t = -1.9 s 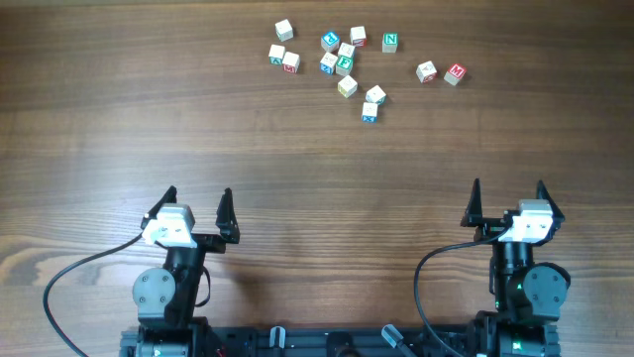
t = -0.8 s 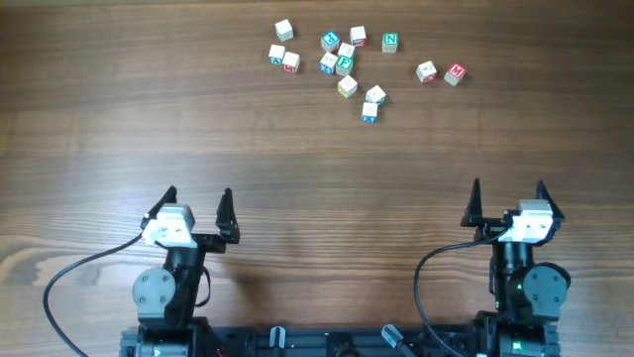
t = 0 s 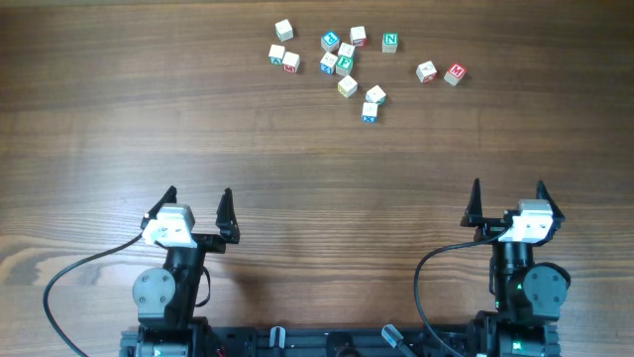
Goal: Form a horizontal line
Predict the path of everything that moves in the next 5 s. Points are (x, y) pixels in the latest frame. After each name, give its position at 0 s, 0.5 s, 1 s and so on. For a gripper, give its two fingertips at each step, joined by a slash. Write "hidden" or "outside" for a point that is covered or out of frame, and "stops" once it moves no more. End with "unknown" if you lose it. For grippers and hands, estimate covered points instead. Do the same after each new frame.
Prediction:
robot's left gripper: (172, 188)/(224, 191) (177, 180)/(233, 193) (160, 150)/(221, 159) (165, 107)/(225, 114) (222, 38)/(274, 43) outside (267, 20)/(311, 19) (272, 51)/(311, 52) (280, 67)/(309, 68) (286, 63)/(304, 64) (284, 66)/(293, 66)

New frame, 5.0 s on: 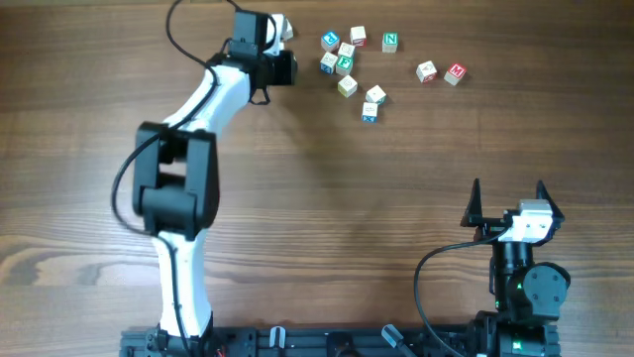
robot's left gripper: (284, 66)/(293, 66) (337, 84)/(349, 89) (392, 144)/(401, 148) (400, 175)/(411, 175) (393, 188)/(413, 186) (396, 189)/(411, 187) (388, 194)/(409, 191) (393, 197)/(410, 195) (394, 195)/(409, 195) (400, 202)/(415, 202) (385, 165)/(404, 163)

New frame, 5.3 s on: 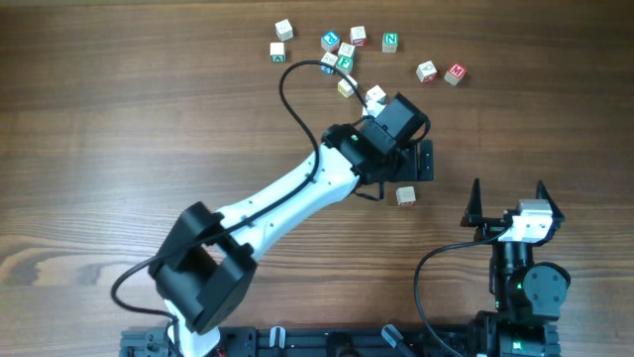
white letter block with red side: (406, 196) (406, 196) hidden hidden hidden hidden (406, 169) hidden hidden hidden hidden
robot's left gripper: (378, 169)/(428, 167) (385, 192)/(423, 190) (401, 202)/(419, 201) (407, 178)/(417, 177) (409, 176)/(427, 175) (390, 182)/(417, 181) (384, 143)/(405, 143) (408, 183)/(408, 183) (422, 184)/(422, 184) (422, 171)/(422, 171) (423, 159)/(423, 159)

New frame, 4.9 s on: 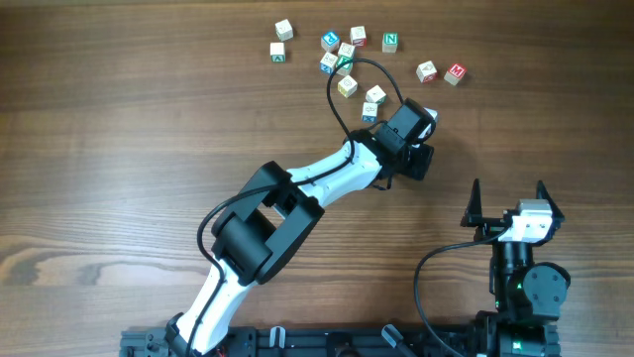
white letter block with red side: hidden hidden (386, 152) (386, 152) (391, 153) (399, 154) stops
robot's left gripper: (422, 160)/(423, 160) (409, 145)/(409, 145) (376, 129)/(376, 129) (364, 143)/(364, 143) (387, 156)/(387, 156) (391, 156)/(391, 156) (341, 158)/(341, 158) (255, 137)/(256, 137) (178, 170)/(211, 163) (161, 175)/(233, 160) (158, 184)/(230, 170)
robot's right gripper: (478, 180)/(537, 181) (478, 180)/(537, 181) (478, 180)/(537, 181) (478, 180)/(537, 181) (478, 180)/(537, 181) (478, 180)/(537, 181) (478, 180)/(537, 181) (479, 179)/(538, 181) (428, 202)/(479, 174) (441, 163)/(490, 137) (433, 87)/(467, 86)

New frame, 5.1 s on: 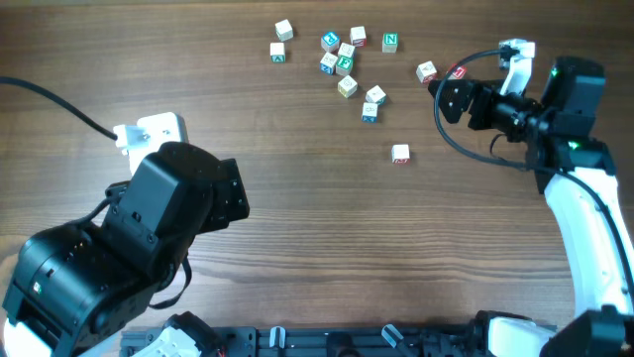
white letter block with red markings: (426, 71) hidden hidden hidden (453, 73) (435, 142) (434, 150) stops
robot's right gripper: (432, 84)/(464, 85) (418, 45)/(461, 38) (407, 70)/(431, 62) (421, 71)/(430, 69) (446, 73)/(459, 72) (428, 142)/(438, 142) (421, 142)/(446, 144) (398, 51)/(436, 50) (368, 90)/(389, 85) (369, 95)/(385, 90) (384, 102)/(395, 99)

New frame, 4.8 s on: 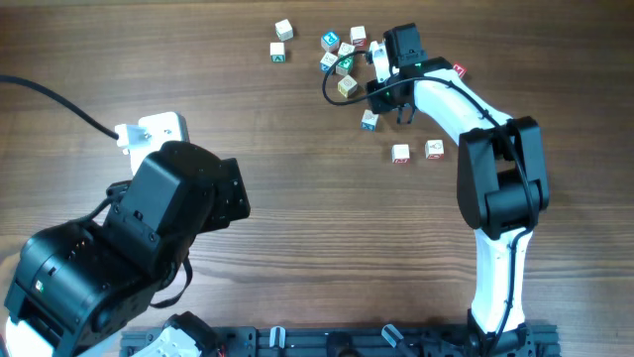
robot's left gripper: (159, 183)/(231, 170) (159, 183)/(231, 170) (159, 183)/(231, 170) (159, 183)/(231, 170) (158, 184)/(230, 171) (155, 157)/(231, 157) (172, 148)/(246, 149) (308, 123)/(308, 123) (353, 147)/(353, 147) (368, 157)/(368, 157) (374, 153)/(374, 153)
robot's right gripper: (372, 99)/(382, 96) (439, 86)/(453, 86) (410, 144)/(422, 145) (404, 148)/(433, 150) (404, 127)/(426, 129) (396, 117)/(405, 117) (362, 114)/(370, 112) (475, 97)/(490, 101) (480, 122)/(487, 124) (474, 134)/(479, 136) (460, 145)/(460, 145)

